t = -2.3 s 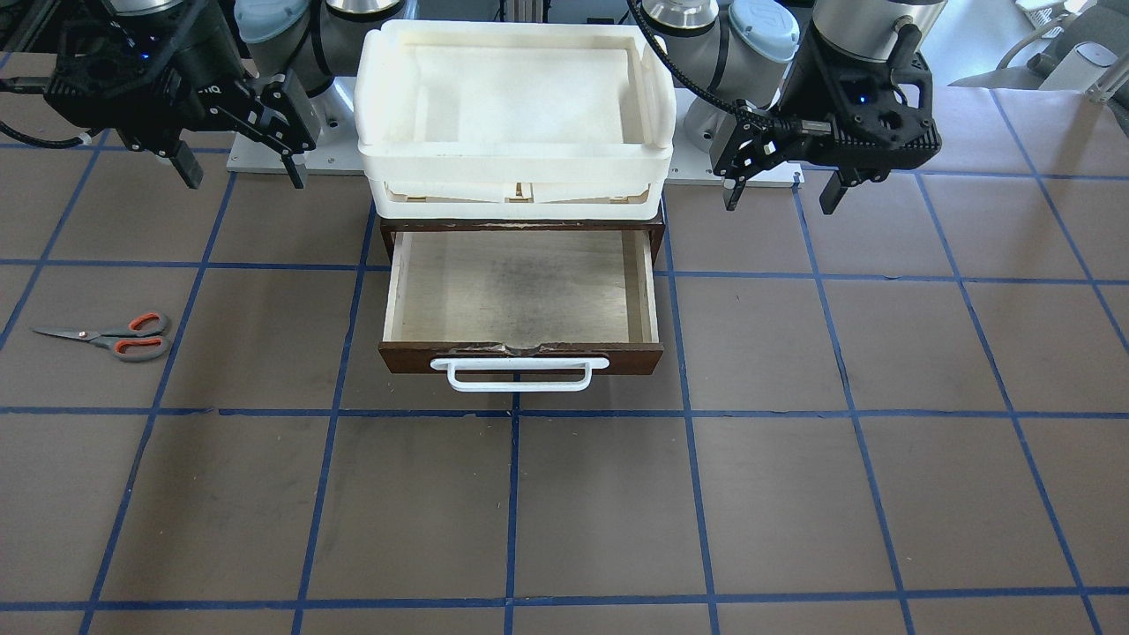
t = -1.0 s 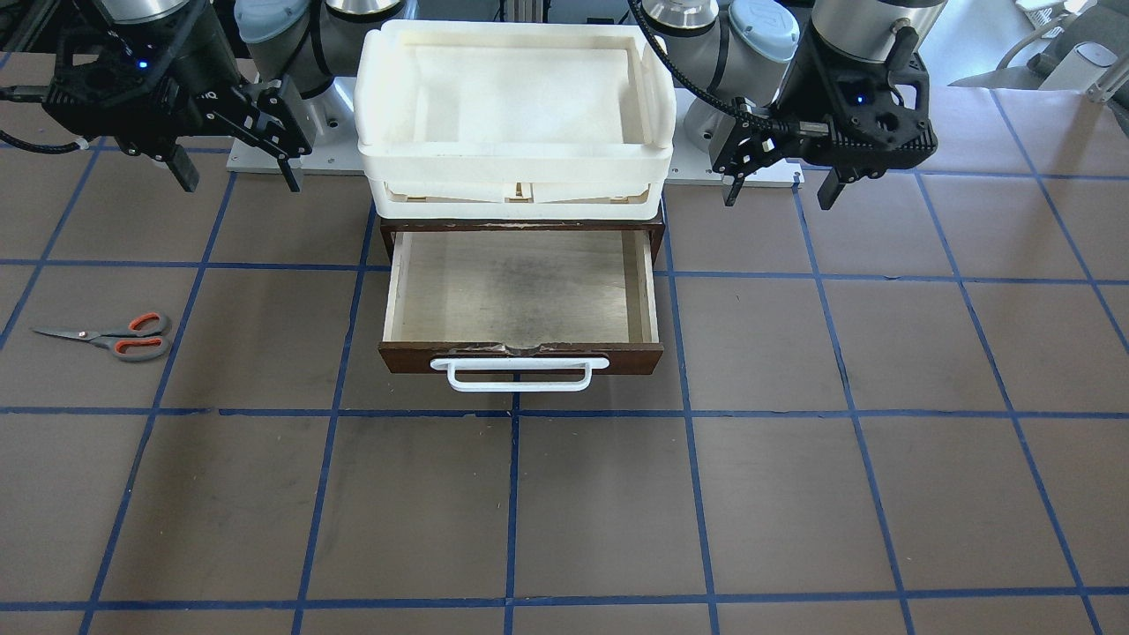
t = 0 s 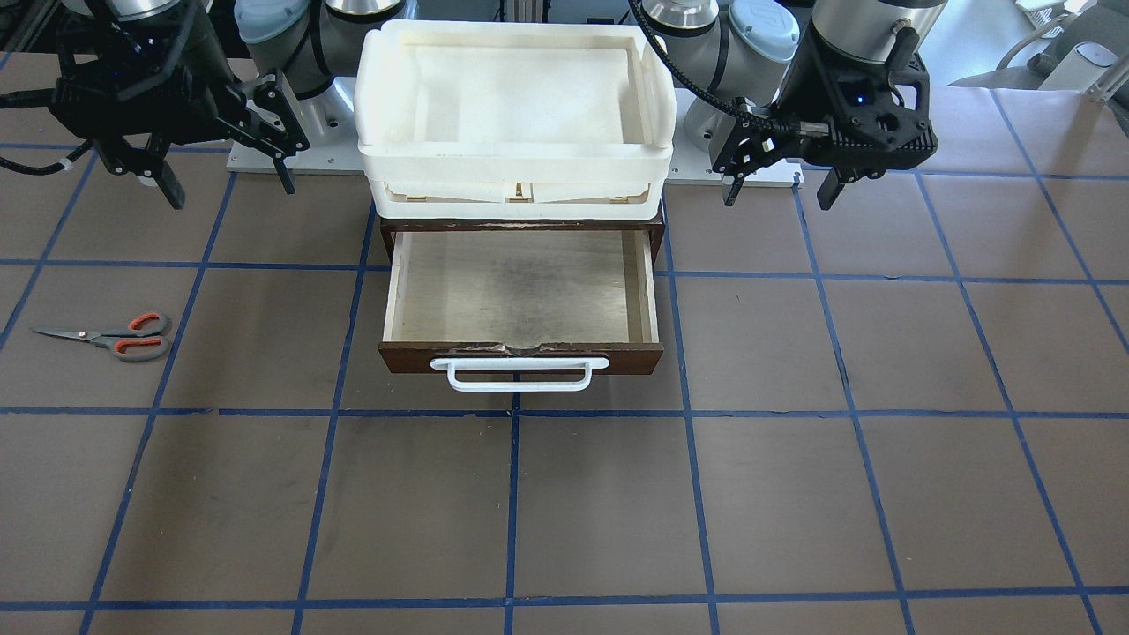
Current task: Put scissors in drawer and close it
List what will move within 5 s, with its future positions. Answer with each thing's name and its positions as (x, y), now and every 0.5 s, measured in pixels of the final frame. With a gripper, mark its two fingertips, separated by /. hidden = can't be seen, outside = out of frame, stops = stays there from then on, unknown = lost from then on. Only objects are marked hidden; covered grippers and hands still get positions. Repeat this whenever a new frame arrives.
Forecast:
robot's right gripper: (289, 189)/(188, 203) (232, 191)/(134, 216) (209, 169)/(122, 203) (184, 189)/(117, 231) (136, 247)/(89, 292) (103, 300)/(77, 350) (103, 291)/(89, 340) (108, 297)/(91, 343) (115, 309)/(98, 352) (114, 315)/(99, 354) (110, 324)/(100, 349)

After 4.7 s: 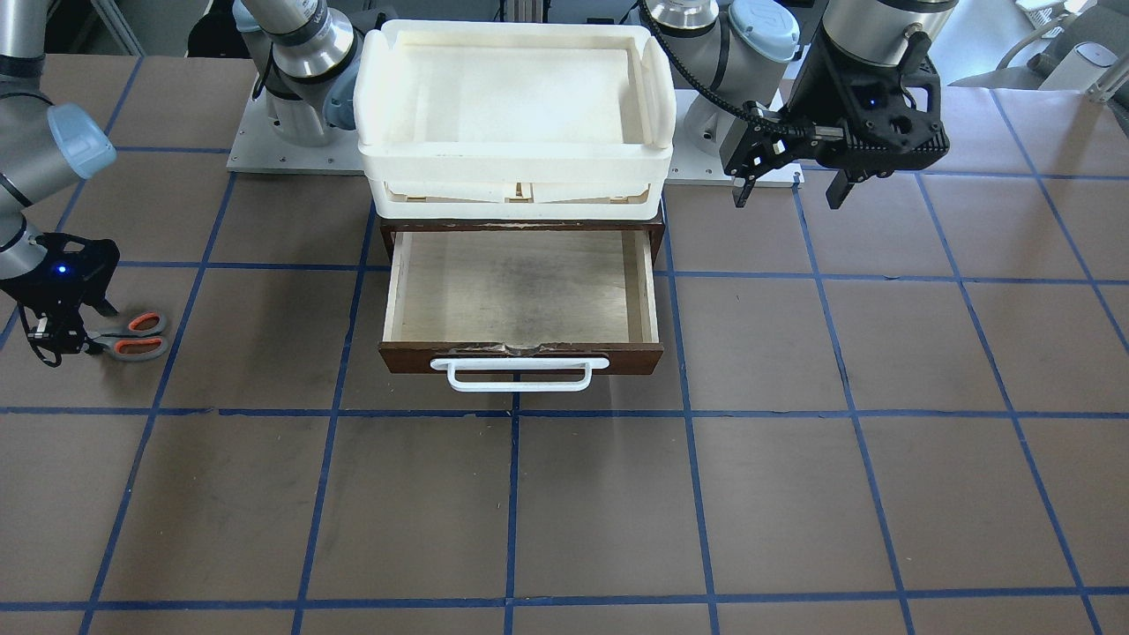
scissors with orange and grey handles: (106, 335) (103, 333) (98, 331) (63, 323) (95, 307) (210, 280) (325, 252) (418, 247) (484, 273) (534, 296) (531, 309)
robot's right gripper: (114, 316)/(100, 353) (107, 328)/(99, 347) (97, 329)/(90, 346) (62, 324)/(54, 342) (38, 305)/(28, 326) (116, 250)/(107, 273) (299, 218)/(292, 240) (436, 243)/(434, 264) (519, 272)/(521, 292) (531, 286)/(533, 306) (528, 280)/(531, 313)

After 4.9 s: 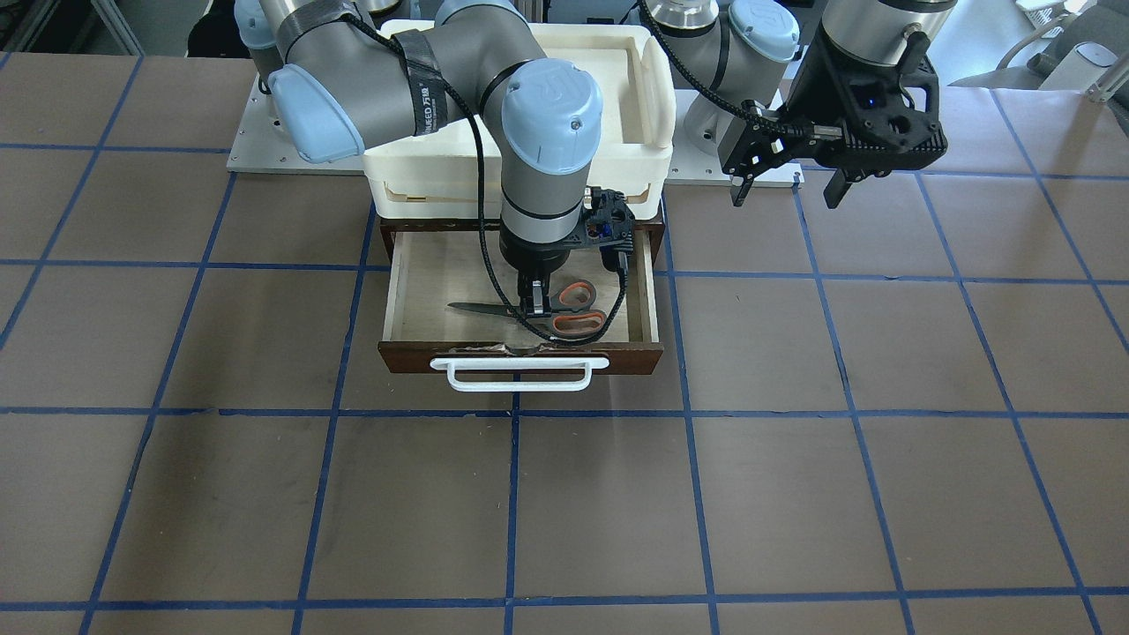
robot's left gripper: (817, 217)/(732, 215) (816, 217)/(732, 215) (816, 217)/(731, 215) (816, 217)/(731, 215) (814, 217)/(729, 215) (813, 216)/(728, 215) (805, 244)/(720, 242) (734, 330)/(648, 320) (629, 398)/(546, 381) (588, 422)/(512, 401) (585, 404)/(511, 388)
robot's right gripper: (529, 284)/(531, 310) (523, 252)/(528, 314) (481, 203)/(466, 262) (421, 141)/(354, 184) (411, 114)/(318, 132) (349, 129)/(247, 135) (333, 138)/(232, 135) stops

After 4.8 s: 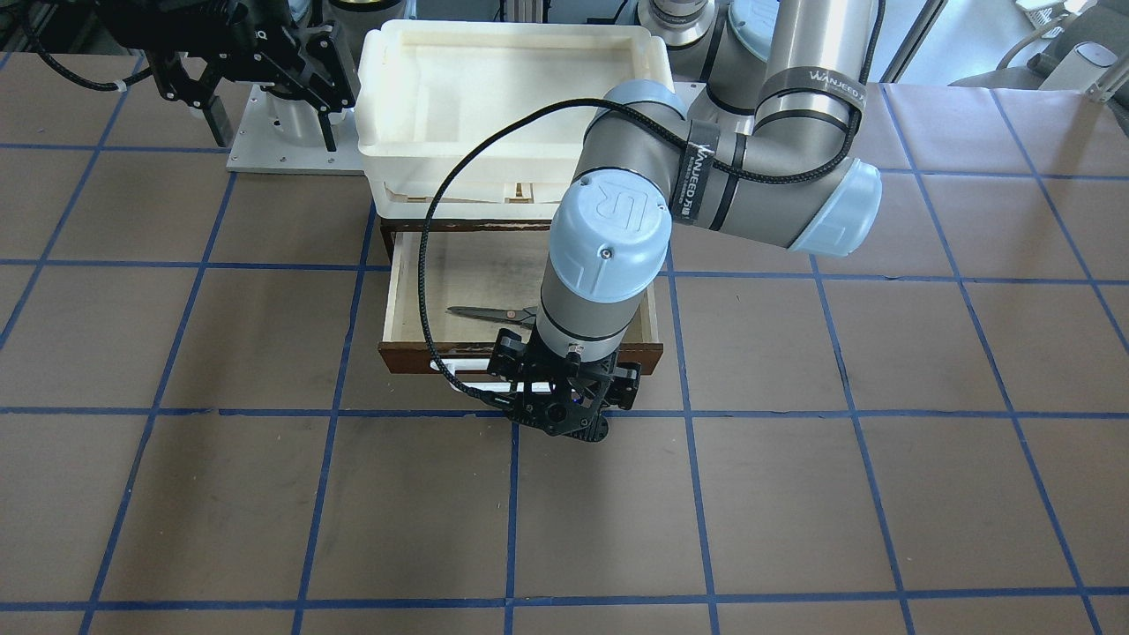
scissors with orange and grey handles: (531, 314) (531, 314) (531, 314) (531, 312) (532, 307) (533, 300) (534, 281) hidden hidden hidden hidden
wooden drawer with white handle: (520, 305) (520, 305) (520, 305) (521, 304) (522, 299) (524, 293) (526, 277) (524, 266) (523, 260) stops
robot's left gripper: (586, 412)/(512, 393) (582, 405)/(508, 392) (564, 405)/(490, 403) (555, 396)/(481, 396) (547, 372)/(473, 371) (550, 356)/(477, 355) (569, 330)/(498, 328) (575, 307)/(505, 306) (579, 279)/(510, 276) (579, 287)/(510, 284) (582, 314)/(510, 310)

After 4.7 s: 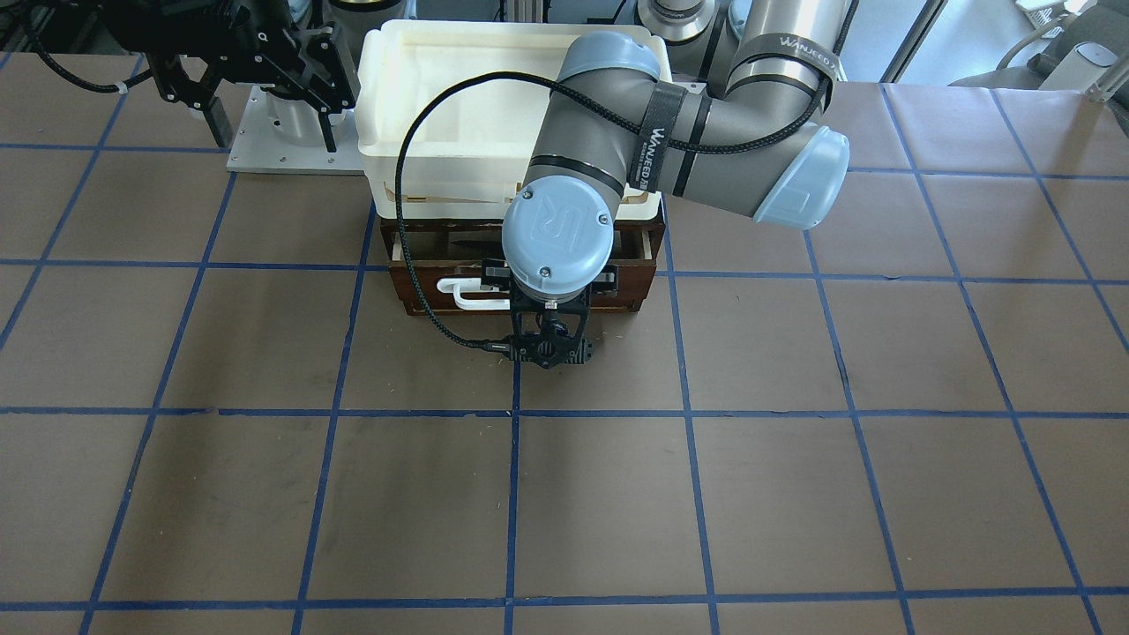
robot's left gripper: (580, 295)/(510, 291) (581, 325)/(510, 321) (577, 332)/(509, 324) (571, 318)/(504, 308) (567, 306)/(501, 297) (571, 296)/(505, 287) (572, 294)/(507, 285) (604, 302)/(533, 293) (701, 273)/(617, 268) (764, 239)/(674, 235) (812, 234)/(725, 231)

